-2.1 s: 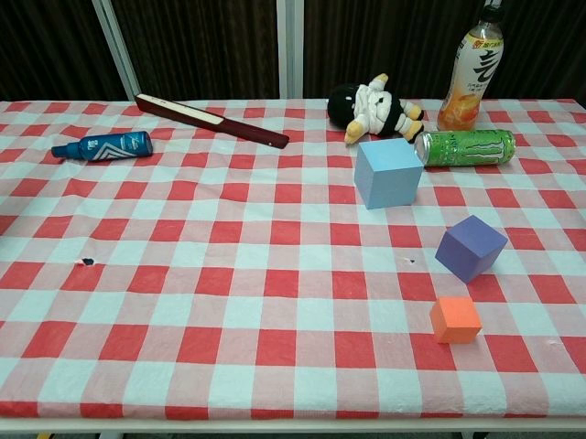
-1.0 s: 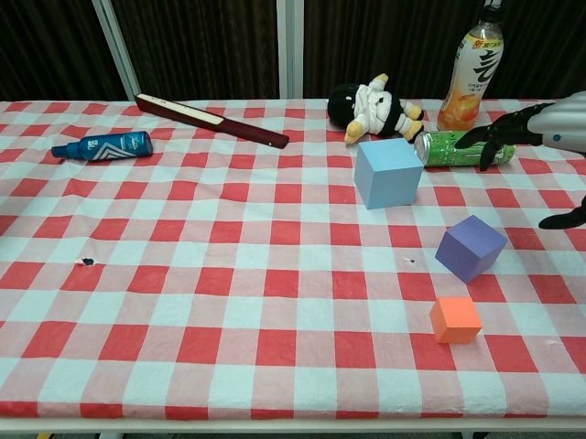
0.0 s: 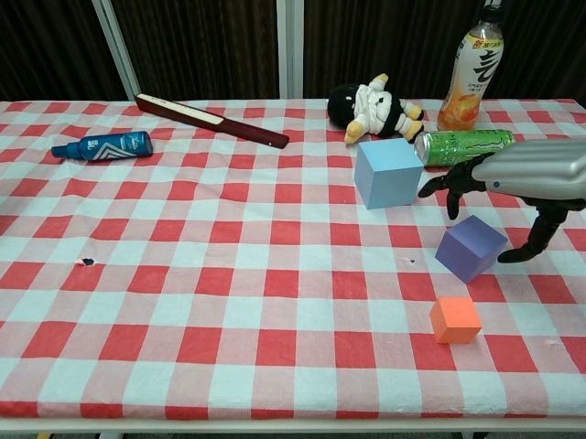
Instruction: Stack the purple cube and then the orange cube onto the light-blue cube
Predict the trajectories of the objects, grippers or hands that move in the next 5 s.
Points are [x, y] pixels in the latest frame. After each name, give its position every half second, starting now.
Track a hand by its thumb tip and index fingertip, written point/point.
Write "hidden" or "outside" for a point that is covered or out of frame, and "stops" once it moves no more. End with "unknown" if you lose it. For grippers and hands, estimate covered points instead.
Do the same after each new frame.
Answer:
purple cube: [471, 249] [469, 247] [464, 225] [455, 136] [411, 122] [406, 129] [402, 127] [400, 135] stops
five-fingered robot hand: [499, 260]/[452, 218] [486, 255]/[451, 223] [480, 233]/[453, 201] [467, 141]/[451, 110] [418, 125]/[405, 96] [411, 132]/[401, 103] [407, 130]/[399, 102] [404, 137]/[397, 110] [404, 141]/[394, 110] [409, 135]/[385, 85] [448, 146]/[413, 98]

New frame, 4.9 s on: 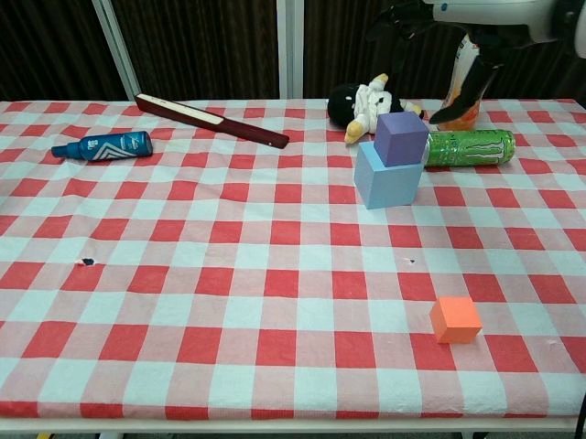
orange cube: [455, 320] [455, 320] [455, 320] [455, 320] [455, 320] [455, 320] [453, 317] [459, 305] [457, 176] [445, 81] [424, 80]
five-fingered robot hand: [430, 121]/[396, 71] [518, 248]/[481, 204] [486, 295]/[472, 254] [484, 327]/[471, 284] [483, 338]/[466, 294] [470, 338]/[453, 295] [457, 333]/[447, 296] [458, 320]/[451, 285] [458, 186]/[449, 151] [447, 87]/[433, 57] [425, 83]/[409, 59]

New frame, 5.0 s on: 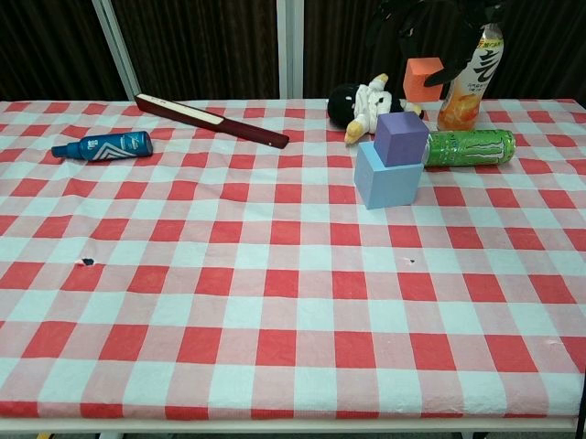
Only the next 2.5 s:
orange cube: [424, 80] [413, 96] [407, 107] stops
five-fingered robot hand: [425, 83]/[409, 59] [414, 100]/[399, 77] [407, 111]/[392, 89] [424, 121]/[376, 84] [473, 69]/[430, 14] outside

